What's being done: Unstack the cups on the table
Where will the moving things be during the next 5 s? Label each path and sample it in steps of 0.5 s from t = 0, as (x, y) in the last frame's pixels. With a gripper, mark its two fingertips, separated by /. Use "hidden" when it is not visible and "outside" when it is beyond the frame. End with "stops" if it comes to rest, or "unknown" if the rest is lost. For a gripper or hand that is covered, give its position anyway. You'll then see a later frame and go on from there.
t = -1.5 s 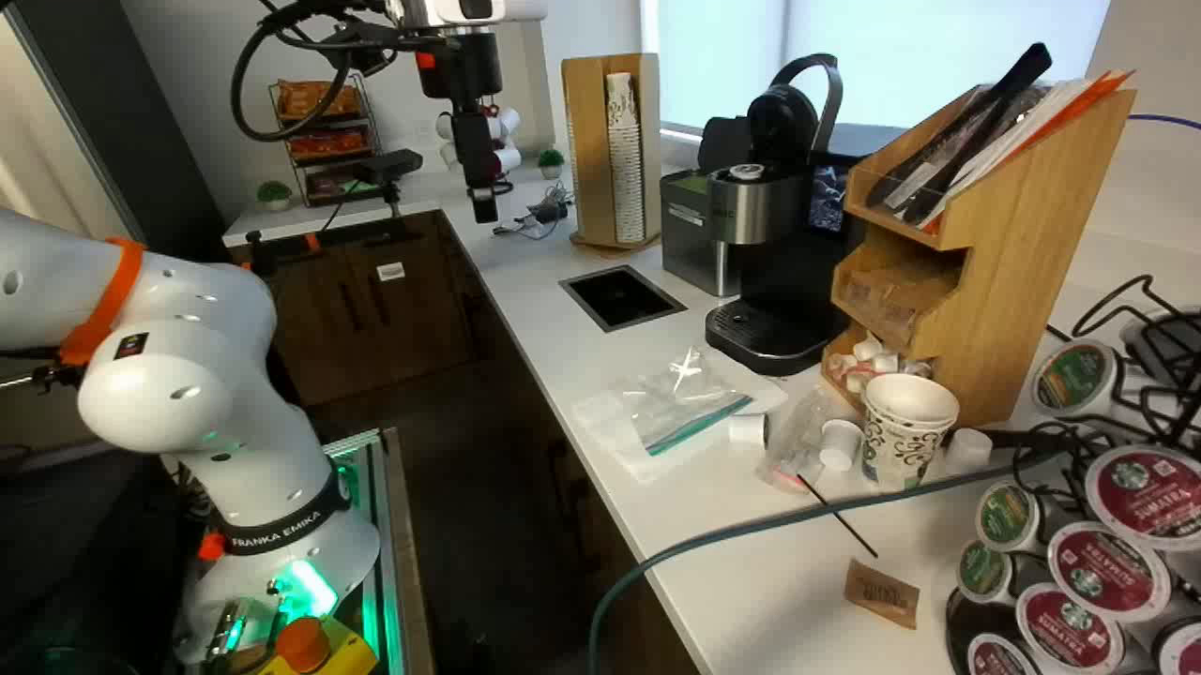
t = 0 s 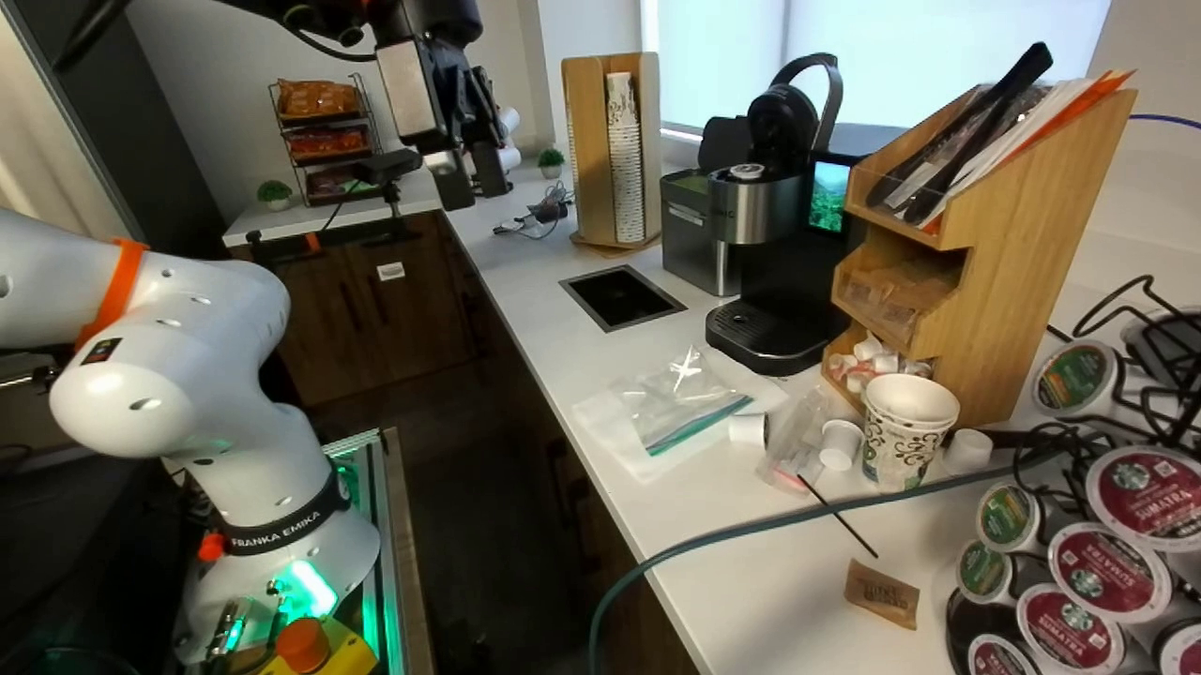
gripper: (465, 209)/(499, 200) (486, 210)/(533, 203) (539, 287)/(571, 257) (545, 290)/(574, 258) (628, 349)/(677, 303) (682, 372)/(728, 326) (777, 373)/(813, 329) (793, 376)/(831, 332) (864, 387)/(903, 333) (857, 396)/(897, 343) (851, 417)/(894, 368)

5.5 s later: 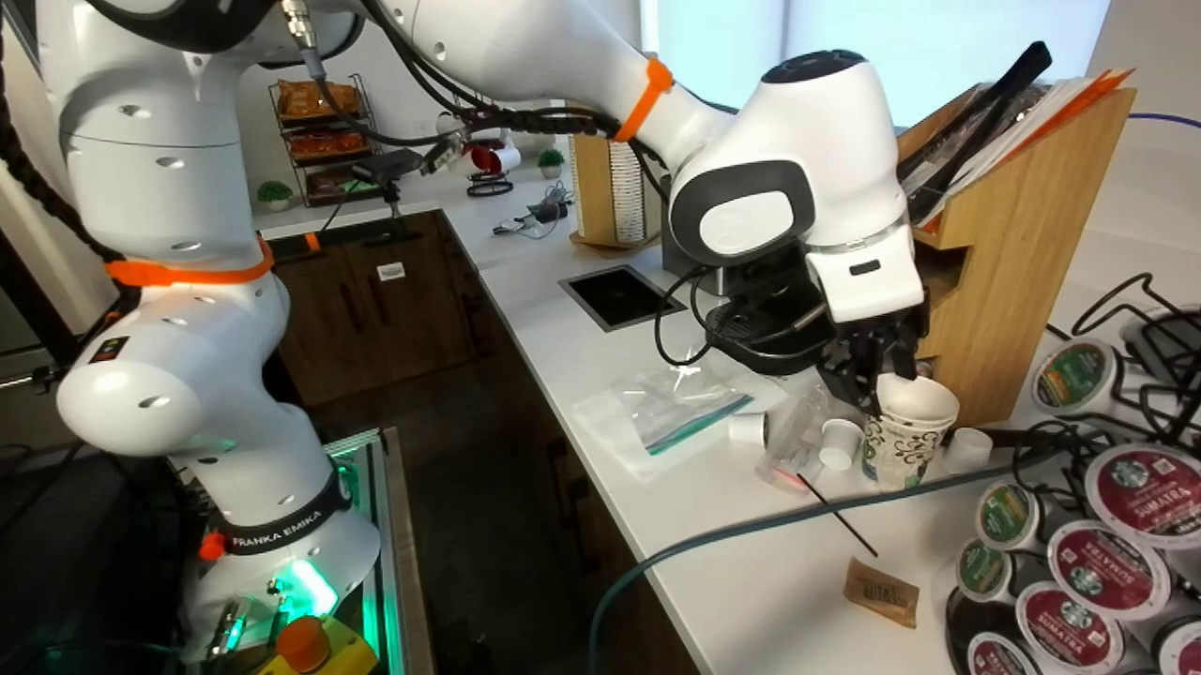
patterned paper cup: (904, 426) (904, 423) (907, 416) (922, 385) (904, 398) (889, 392) (918, 410) (926, 402) (906, 397) (881, 420) (884, 453)
patterned paper cup: (901, 441) (901, 439) (903, 433) (918, 402) (901, 413) (885, 407) (915, 426) (922, 419) (902, 412) (877, 434) (877, 467)
gripper: (872, 415)/(904, 380) (880, 409)/(885, 403) (888, 398)/(890, 396) (914, 357)/(916, 355) (877, 389)/(879, 387) (866, 378)/(867, 375) (900, 404)/(902, 401) (885, 366)/(886, 363) (875, 371)/(877, 368) (849, 410)/(851, 408) (856, 439)/(858, 437)

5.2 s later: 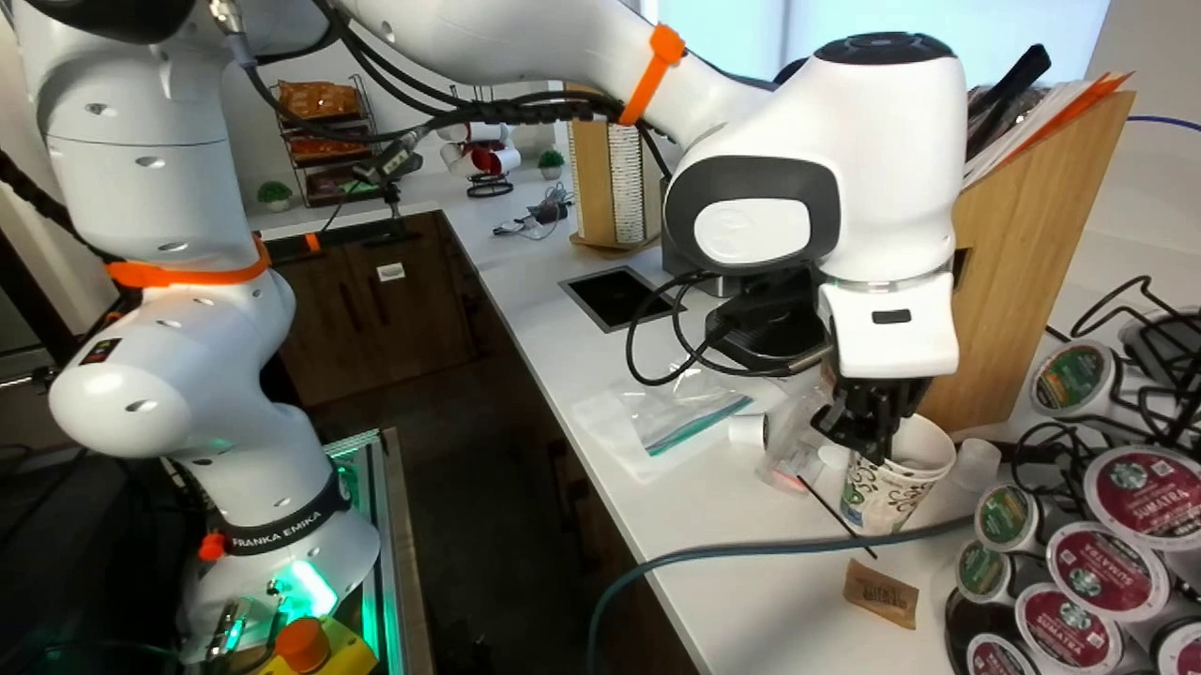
patterned paper cup: (893, 469) (946, 447) (980, 437) (957, 380) (925, 345) (886, 310) (843, 297) (800, 323) (758, 349) (739, 376) (735, 402)
patterned paper cup: (886, 482) (926, 460) (912, 461) (898, 444) (883, 436) stops
blue-grey cable: (784, 547) (781, 520) stops
gripper: (873, 460)/(875, 459) (928, 444)/(931, 442) (986, 425)/(988, 422) (948, 367)/(950, 364) (918, 336)/(920, 333) (910, 298)/(911, 295) (784, 266)/(784, 264) (761, 274)/(762, 272) (748, 343)/(749, 341) (740, 339)/(742, 337) (732, 370)/(735, 368)

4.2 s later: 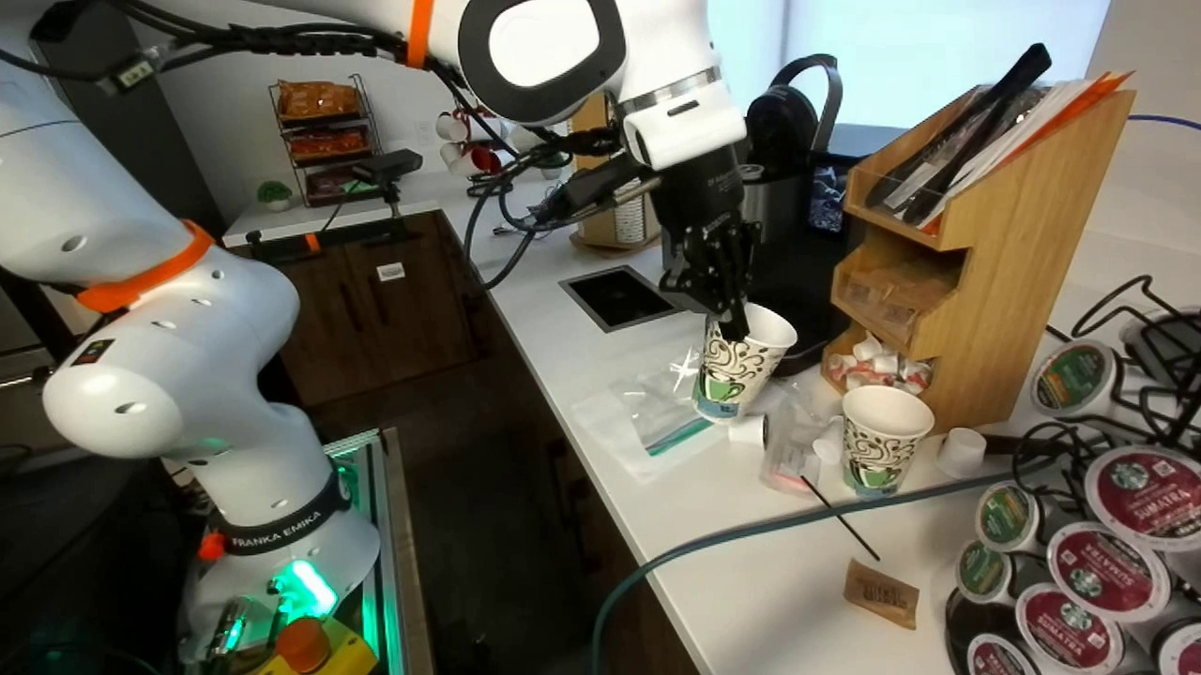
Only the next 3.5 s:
patterned paper cup: (741, 360) (737, 386) (734, 412) (730, 437) stops
gripper: (736, 340)/(738, 339) (749, 346)/(751, 345) (723, 382)/(726, 380) (707, 405)/(710, 404) (699, 408)/(701, 406) (698, 409)/(700, 408) (705, 398)/(707, 396) (692, 406)/(718, 387)

